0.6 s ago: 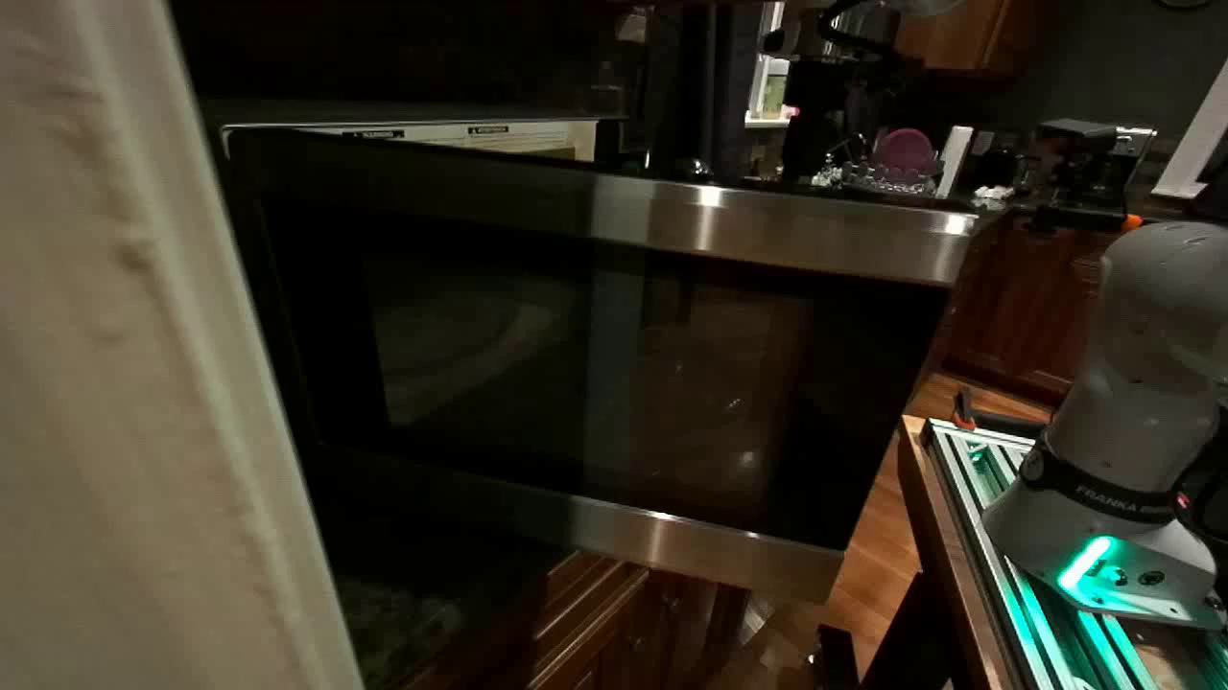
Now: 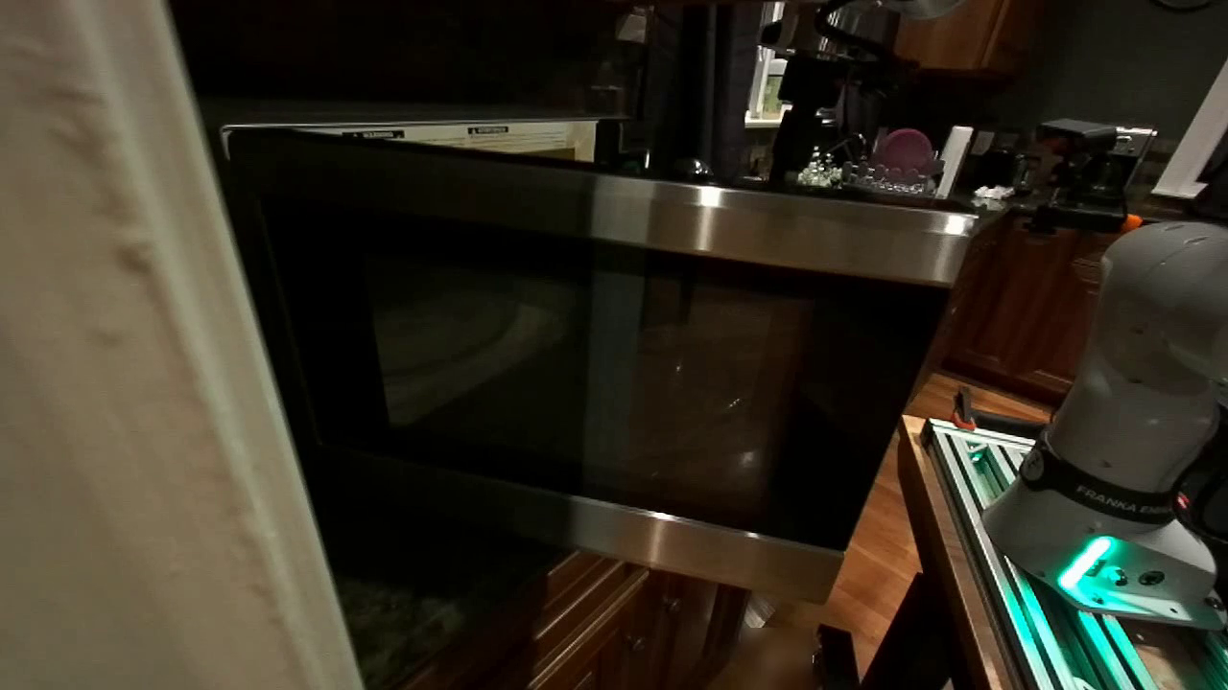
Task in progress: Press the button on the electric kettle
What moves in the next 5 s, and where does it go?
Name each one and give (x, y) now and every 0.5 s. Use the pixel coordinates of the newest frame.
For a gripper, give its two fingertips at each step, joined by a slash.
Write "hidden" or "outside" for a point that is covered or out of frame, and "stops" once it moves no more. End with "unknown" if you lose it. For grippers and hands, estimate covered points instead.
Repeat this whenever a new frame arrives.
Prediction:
black robot gripper: (771, 180)/(783, 184) (742, 175)/(752, 178) (712, 169)/(721, 171) (705, 168)/(712, 170) (712, 171)/(720, 173) (719, 174)/(727, 175) (722, 179)/(730, 181) (726, 182)/(733, 184) (731, 187)/(739, 189) stops

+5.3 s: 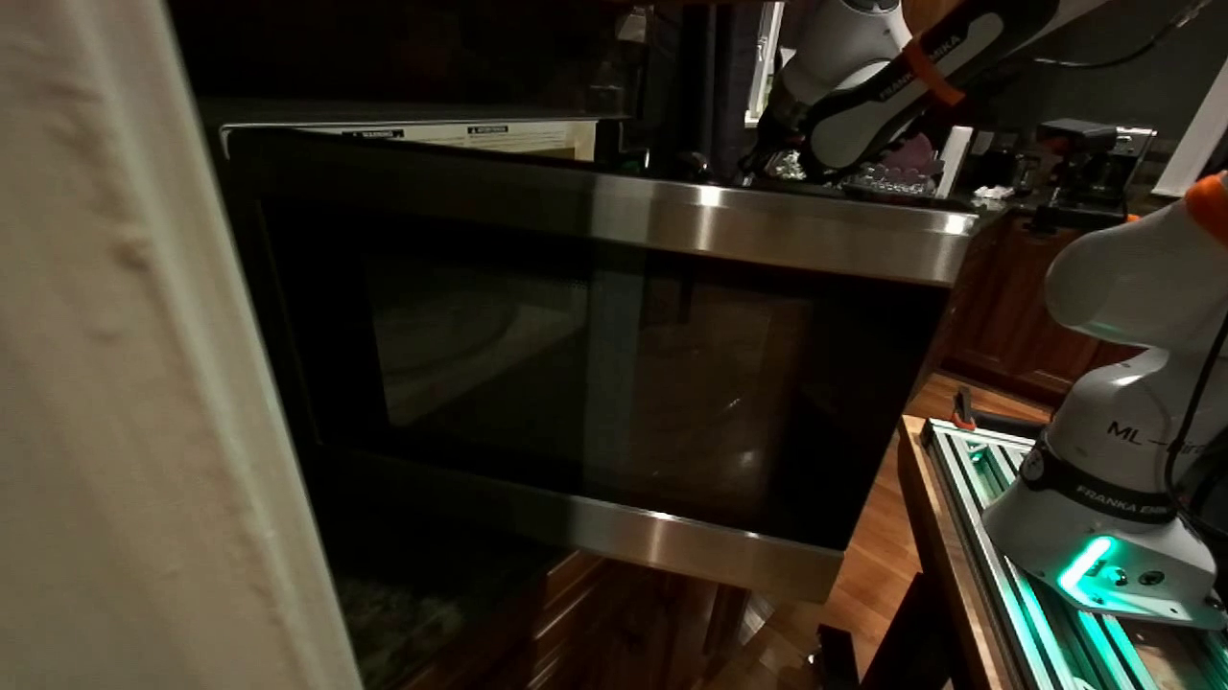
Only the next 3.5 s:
black robot gripper: (729, 188)/(737, 190) (728, 180)/(735, 182) (722, 175)/(730, 177) (731, 184)/(738, 186) (759, 196)/(768, 199) (801, 206)/(814, 210) (854, 211)/(871, 215) (888, 215)/(909, 219)

